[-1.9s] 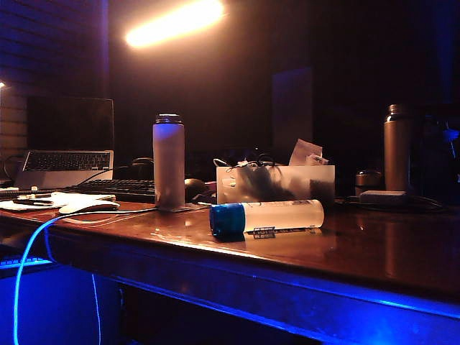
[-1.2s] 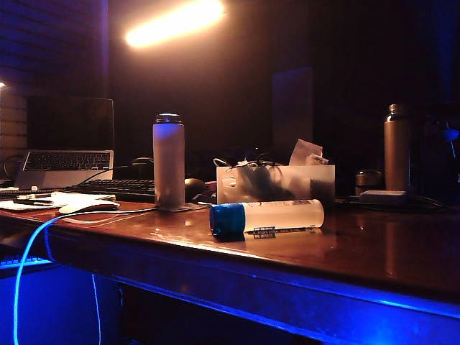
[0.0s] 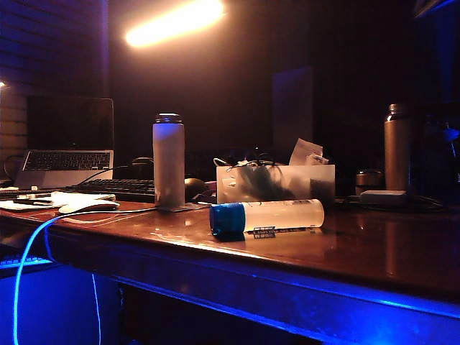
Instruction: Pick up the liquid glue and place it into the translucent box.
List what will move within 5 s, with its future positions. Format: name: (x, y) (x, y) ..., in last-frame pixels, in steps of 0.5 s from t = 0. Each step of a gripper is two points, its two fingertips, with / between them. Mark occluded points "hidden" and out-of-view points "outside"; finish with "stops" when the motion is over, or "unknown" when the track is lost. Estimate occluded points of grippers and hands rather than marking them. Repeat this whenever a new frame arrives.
liquid glue bottle with blue cap: (267, 217) (267, 217) (267, 217) (267, 217) (267, 217) (267, 213) (267, 211) (260, 213) (257, 214) stops
robot's right gripper: (416, 19)/(416, 19) (320, 78)/(320, 78) (265, 166)/(289, 161) (282, 205)/(291, 186) (274, 230)/(282, 207) (268, 230)/(273, 218) (258, 183)/(267, 173) (261, 115)/(278, 103) (250, 190)/(270, 184) (244, 219)/(265, 213) (255, 224)/(263, 221)

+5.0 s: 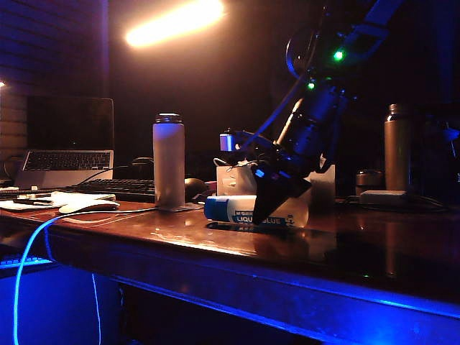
liquid glue bottle with blue cap: (257, 211) (262, 194) (277, 145) (290, 105) (284, 136) (281, 154) (278, 166) stops
robot's right gripper: (255, 224)/(263, 221) (258, 209)/(265, 206) (257, 128)/(265, 125) (286, 109)/(294, 105) (285, 151)/(291, 144) (279, 159)/(297, 139) (305, 95)/(309, 92) outside outside outside outside

